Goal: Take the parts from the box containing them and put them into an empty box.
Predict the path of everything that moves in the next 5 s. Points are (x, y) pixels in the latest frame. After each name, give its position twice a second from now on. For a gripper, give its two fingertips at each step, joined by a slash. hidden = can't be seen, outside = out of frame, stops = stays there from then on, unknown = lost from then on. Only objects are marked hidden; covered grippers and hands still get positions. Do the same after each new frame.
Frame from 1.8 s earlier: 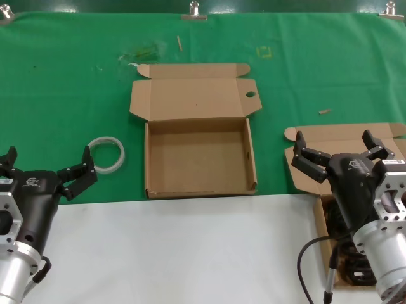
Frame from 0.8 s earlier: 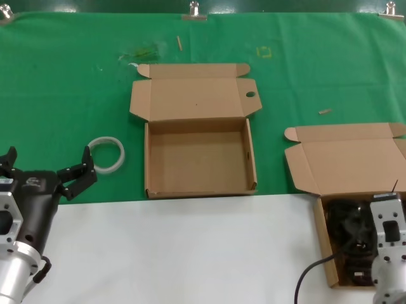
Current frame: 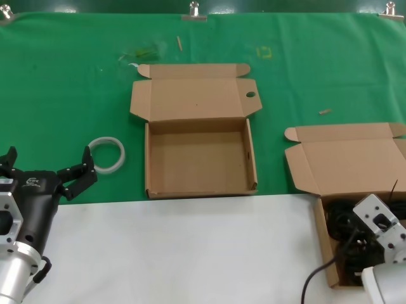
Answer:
bundled black power cord: (372, 211) (372, 211) (372, 211) (371, 211) (372, 210) (375, 203) (364, 171) (296, 160) (228, 150) (186, 143) (185, 142)
robot's right gripper: (373, 244)/outside (379, 239)/outside (372, 243)/outside (375, 235)/(401, 209) (382, 228)/(392, 219) (388, 217)/(393, 212) (369, 160)/(374, 155) (259, 120)/(263, 116) (190, 137)/(193, 133) (186, 142)/(190, 138) (186, 142)/(190, 138)

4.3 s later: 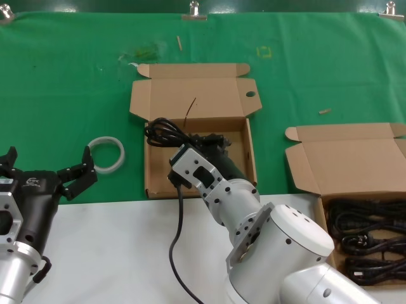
bundled black power cord: (187, 143) (185, 142) (187, 147) (191, 158) stops
robot's right gripper: (186, 142)/(190, 138) (186, 142)/(190, 138) (185, 143)/(191, 137) (187, 142)/(204, 126) (202, 129)/(242, 108) (224, 121)/(283, 104) (252, 118)/(317, 110) (282, 125)/(347, 124) (296, 132)/(360, 134) stops

